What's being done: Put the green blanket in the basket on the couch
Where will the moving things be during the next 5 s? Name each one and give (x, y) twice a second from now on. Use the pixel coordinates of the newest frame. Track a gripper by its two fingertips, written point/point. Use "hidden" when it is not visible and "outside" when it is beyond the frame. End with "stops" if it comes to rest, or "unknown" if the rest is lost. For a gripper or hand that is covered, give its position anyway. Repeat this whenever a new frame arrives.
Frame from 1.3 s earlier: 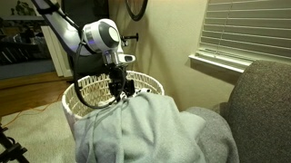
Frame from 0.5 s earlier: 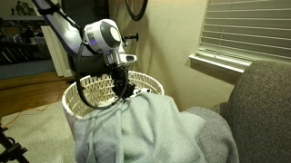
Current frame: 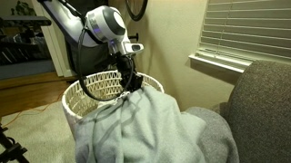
gripper: (137, 99)/(136, 99) (141, 87)/(140, 87) (143, 87)/(142, 87) (146, 97)/(146, 97) (150, 106)/(150, 106) (147, 122)/(146, 122) (142, 135)/(141, 134) (148, 127)/(138, 124) (144, 85)/(129, 90) (136, 70)/(123, 77) (143, 69)/(130, 73)

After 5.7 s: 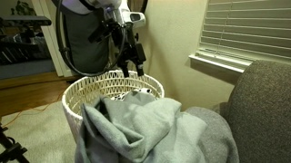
gripper: (140, 76)/(127, 77) (135, 78)/(123, 78) (133, 88)/(121, 87) (138, 97)/(125, 97) (136, 102)/(123, 102) (134, 104)/(126, 104) (132, 105)/(130, 105) (137, 104)/(136, 104) (137, 102)/(136, 102) (135, 110)/(135, 110) (141, 121)/(141, 121)

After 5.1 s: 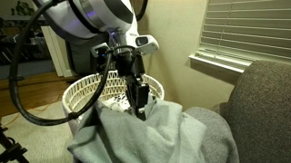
gripper: (142, 121)/(141, 121) (145, 123)/(145, 123) (147, 127)/(147, 127) (149, 129)/(146, 128) (151, 114)/(145, 113) (152, 94)/(144, 97) (151, 84)/(141, 88) (147, 82)/(137, 86) (142, 87)/(132, 88) (143, 90)/(133, 92) (141, 94)/(131, 95)

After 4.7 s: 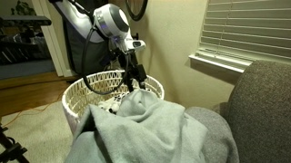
gripper: (143, 91)/(132, 93) (140, 96)/(129, 98) (144, 99)/(133, 101) (149, 99)/(137, 102) (148, 103)/(137, 105) (149, 106)/(138, 108) (146, 107)/(140, 109) (144, 108)/(143, 109) (146, 100)/(146, 100) (147, 85)/(147, 85) (143, 84)/(142, 85)

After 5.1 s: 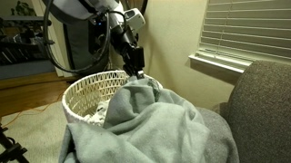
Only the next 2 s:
green blanket: (141, 129) (151, 129) (148, 139) (144, 149) (144, 149)
gripper: (143, 85)/(142, 85) (154, 86)/(153, 87) (164, 88)/(162, 89) (169, 83)/(159, 88) (161, 70)/(150, 78)

